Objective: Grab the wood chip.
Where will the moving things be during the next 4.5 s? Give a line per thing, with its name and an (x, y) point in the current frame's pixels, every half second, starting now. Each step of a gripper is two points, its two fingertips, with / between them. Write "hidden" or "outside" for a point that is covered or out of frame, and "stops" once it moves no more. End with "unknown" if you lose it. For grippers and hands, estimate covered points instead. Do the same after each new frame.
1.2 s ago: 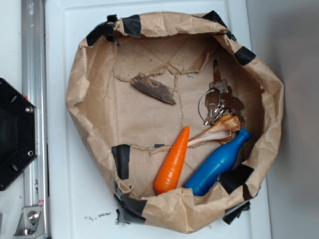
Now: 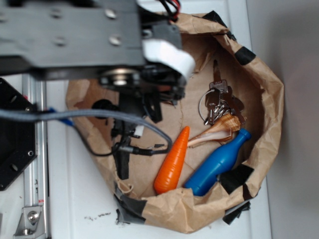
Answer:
brown wood chip: (154, 89) hidden hidden hidden hidden (152, 83) (135, 62) (126, 49) (126, 47) hidden
black robot gripper: (140, 112)/(159, 67) (144, 108)/(160, 70) (146, 102)/(160, 72) (156, 98)/(168, 71) (162, 91)/(167, 76) (148, 91)/(153, 74) (128, 71)/(130, 52) (123, 59)/(120, 40) (132, 61)/(123, 44) (142, 71)/(131, 56)

